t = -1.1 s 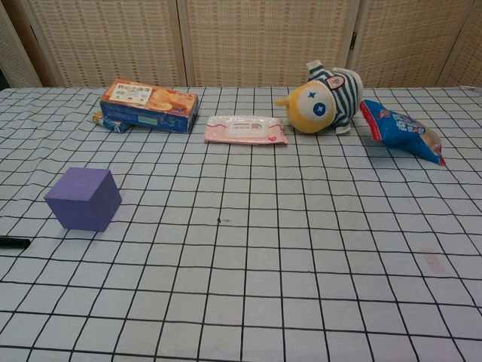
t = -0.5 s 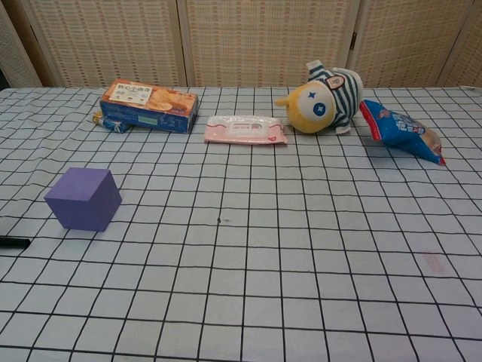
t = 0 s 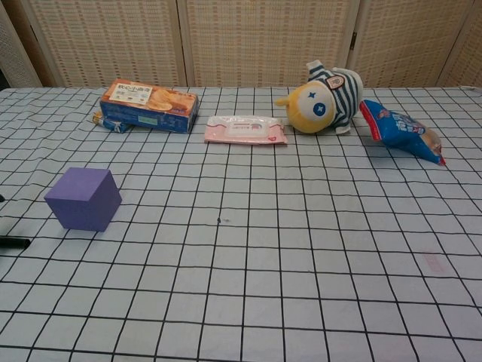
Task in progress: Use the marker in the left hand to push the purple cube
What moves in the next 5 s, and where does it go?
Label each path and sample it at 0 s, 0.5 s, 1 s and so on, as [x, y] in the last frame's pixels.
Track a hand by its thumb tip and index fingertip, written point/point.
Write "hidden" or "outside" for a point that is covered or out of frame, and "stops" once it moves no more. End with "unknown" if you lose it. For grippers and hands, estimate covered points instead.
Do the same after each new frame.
purple cube: [84, 198] [84, 198] [84, 198] [84, 198] [84, 198] [84, 198] [102, 198] [144, 203] [191, 205] [226, 199] [253, 189]
green marker with black cap: [9, 242] [9, 242] [8, 243] [6, 230] [6, 194] [12, 183] [38, 186] [80, 188] [126, 192] [164, 187] [191, 177]
left robot hand: outside outside outside outside outside [0, 195]/[8, 180] [24, 193]/[33, 179] [67, 193]/[78, 181] [111, 195]/[122, 184] [148, 189]/[158, 179] [176, 179]/[185, 169]

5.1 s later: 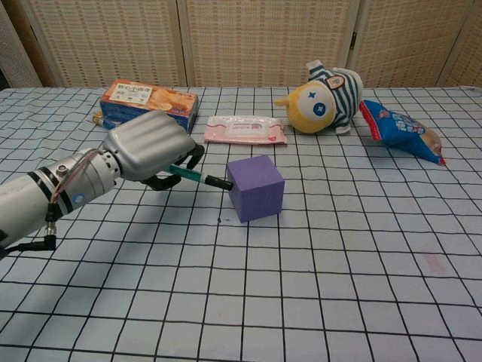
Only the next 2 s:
purple cube: [256, 188] [274, 180] [270, 184] stops
green marker with black cap: [195, 176] [217, 163] [177, 162] [80, 175] [45, 190]
left robot hand: [179, 178]/[189, 167] [200, 166]/[210, 155] [162, 167]/[171, 155] [67, 182]/[76, 168] [32, 198]/[42, 185]

